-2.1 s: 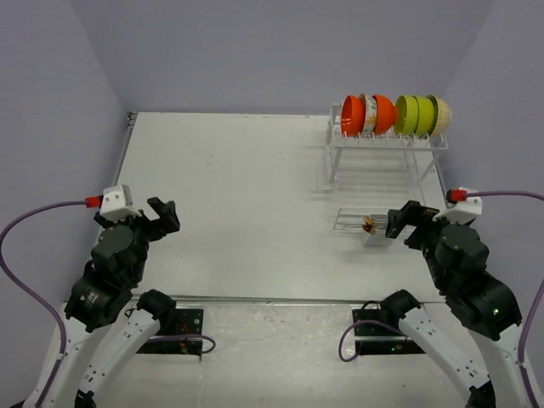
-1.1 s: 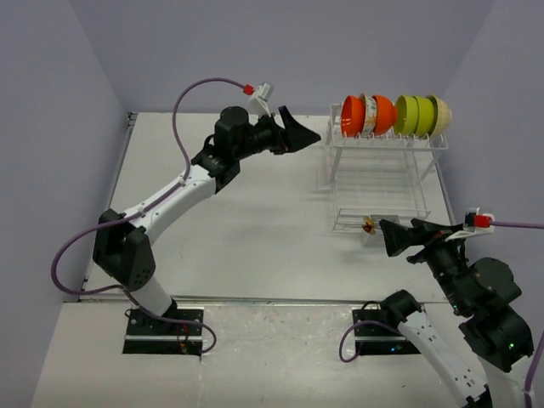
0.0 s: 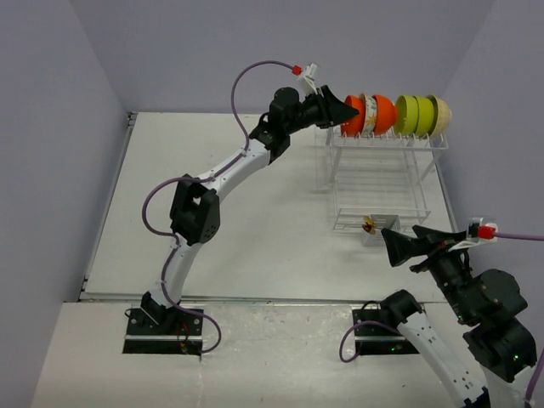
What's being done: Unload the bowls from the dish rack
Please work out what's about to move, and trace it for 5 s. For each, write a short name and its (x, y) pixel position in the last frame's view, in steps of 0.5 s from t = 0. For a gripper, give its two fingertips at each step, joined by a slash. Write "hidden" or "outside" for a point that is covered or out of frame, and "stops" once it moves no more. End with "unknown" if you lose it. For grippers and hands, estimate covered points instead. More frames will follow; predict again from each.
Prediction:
orange bowl: (353, 116) (353, 116) (354, 115) (354, 111) (350, 104) (313, 94) (244, 117) (207, 161) (205, 168) stops
robot's left gripper: (351, 113)/(358, 112) (358, 109)/(358, 109) (358, 109)/(358, 109) (355, 111)/(355, 111) (350, 101)/(350, 101) (338, 86)/(338, 86) (232, 114)/(232, 114) (220, 164)/(221, 164) (209, 166)/(226, 168) (303, 111)/(331, 115) (349, 115)/(364, 114)

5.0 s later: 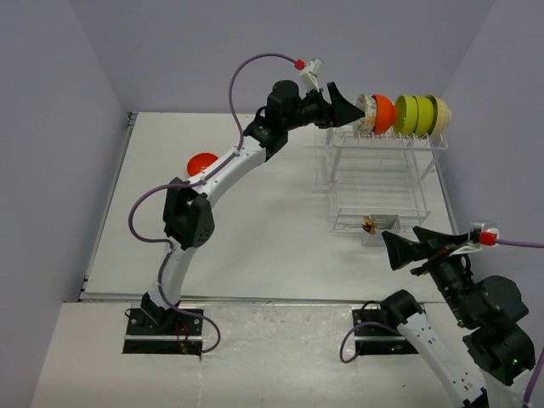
white floral bowl: (366, 115) (366, 115) (366, 115) (366, 115) (368, 114) (369, 113) (367, 110) (357, 94) (297, 116) (258, 165) (249, 182)
robot's left gripper: (348, 114)/(363, 113) (359, 110)/(367, 109) (363, 117)/(368, 117) (368, 116)/(372, 116) (371, 115)/(371, 115) (367, 115)/(367, 115) (366, 111)/(366, 111) (357, 99)/(357, 100) (292, 120)/(293, 120) (265, 185)/(265, 185) (258, 185)/(264, 188)

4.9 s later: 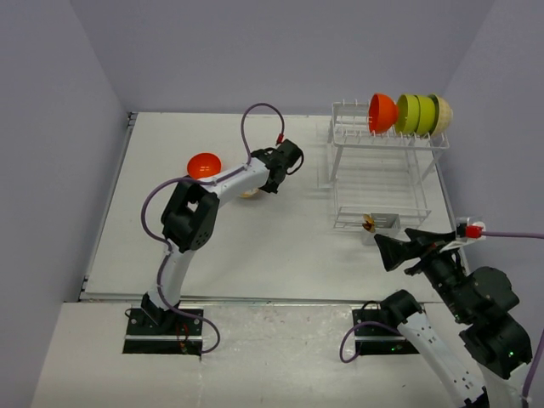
orange bowl: (382, 114) (382, 114) (382, 114) (382, 114) (382, 114) (382, 114) (384, 113) (383, 110) (361, 101) (300, 133) (283, 167)
robot's left gripper: (260, 187)/(261, 187) (249, 176)/(275, 188) (174, 198)/(210, 197) (162, 211)/(197, 207) (167, 208)/(200, 205) (171, 208)/(204, 207) (173, 208)/(206, 207) (172, 208)/(205, 207) (176, 205)/(209, 206) (214, 149)/(244, 154) (255, 163)/(270, 165)
robot's right gripper: (377, 233)/(404, 228) (361, 219)/(389, 215) (370, 149)/(408, 154) (365, 120)/(393, 114) (370, 101)/(389, 91) (380, 106)/(392, 99) (392, 102)/(393, 101) (395, 98)/(396, 98) (374, 91)/(375, 90) (316, 126)/(316, 126) (297, 162)/(297, 162)

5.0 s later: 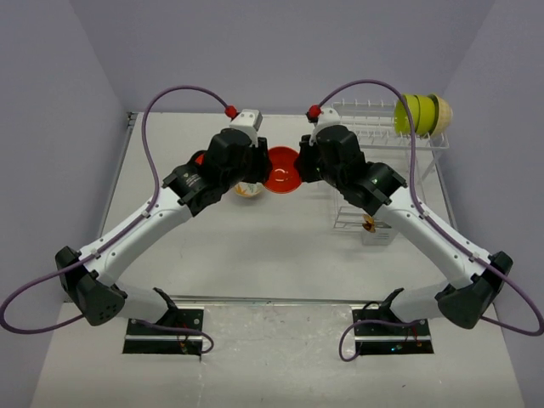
orange bowl: (282, 169) (265, 165) (239, 162) (212, 158) (199, 158) (202, 159) (205, 160) (206, 162) stops
robot's left gripper: (259, 163)/(268, 164) (246, 159)/(248, 159) (186, 147)/(188, 146) (188, 156)/(189, 155) (189, 166)/(191, 165) (192, 166)/(193, 165) (194, 167)/(197, 165) (194, 166)/(198, 164) (192, 165)/(199, 160) (189, 151)/(192, 149) (155, 160)/(183, 149)
robot's right gripper: (297, 163)/(297, 163) (280, 165)/(308, 161) (315, 192)/(343, 188) (314, 211)/(339, 201) (314, 212)/(339, 202) (314, 211)/(340, 202) (313, 212)/(339, 202) (313, 212)/(339, 202) (313, 212)/(339, 202) (313, 212)/(339, 202) (322, 204)/(352, 198)

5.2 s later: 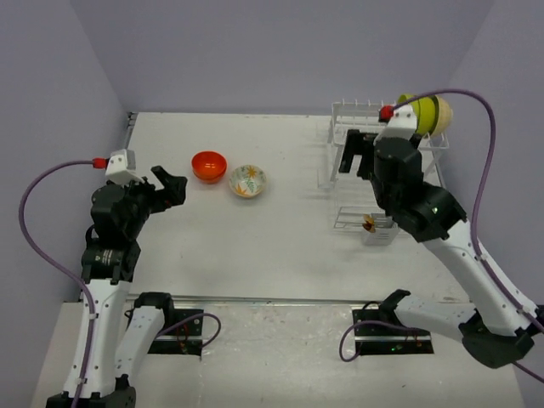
lime green bowl: (408, 114) (408, 114) (408, 114) (408, 114) (408, 113) (408, 112) (406, 110) (398, 107) (355, 118) (278, 161) (221, 219)
robot's left gripper: (155, 184)/(184, 178) (170, 202)/(198, 199) (175, 201)/(202, 200) (176, 201)/(204, 201) (176, 201)/(204, 201) (175, 201)/(203, 201) (175, 201)/(203, 201) (175, 201)/(203, 201) (175, 201)/(203, 201) (144, 201)/(175, 196) (143, 202)/(174, 195)
robot's right gripper: (349, 149)/(386, 151) (394, 98)/(414, 95) (406, 93)/(419, 87) (409, 102)/(415, 99) (417, 103)/(419, 102) (418, 103)/(419, 103) (417, 100)/(418, 99) (403, 97)/(403, 97) (387, 93)/(387, 93) (287, 172)/(287, 172) (230, 218)/(230, 218)

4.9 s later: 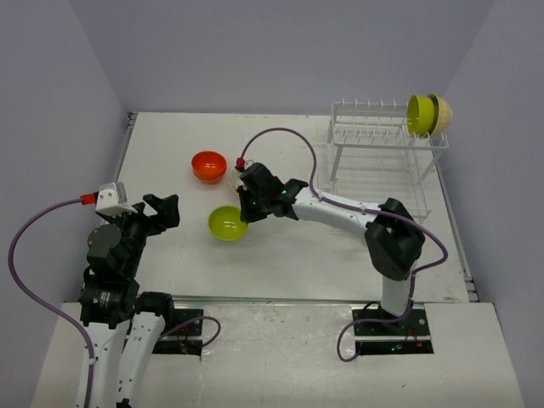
lime green bowl: (228, 223) (210, 213) stops
lime green bowl: (422, 115) (422, 115) (422, 115) (422, 115) (422, 115) (422, 115) (422, 115) (422, 114) (423, 112) (416, 107) (392, 97)
robot's left gripper: (144, 202)/(175, 195) (143, 202)/(174, 195) (143, 202)/(174, 195) (162, 201)/(192, 196) (168, 202)/(197, 198) (171, 202)/(199, 200) (170, 202)/(199, 200) (169, 202)/(198, 199) (168, 202)/(197, 199) (168, 202)/(197, 199) (173, 202)/(201, 200)
robot's right gripper: (244, 218)/(244, 218) (226, 207)/(227, 207) (222, 209)/(241, 206) (361, 117)/(397, 112) (411, 110)/(429, 103) (421, 108)/(432, 103) (428, 106)/(430, 104) (432, 105)/(432, 105) (433, 103)/(433, 103) (429, 95)/(429, 95) (399, 88)/(399, 88)

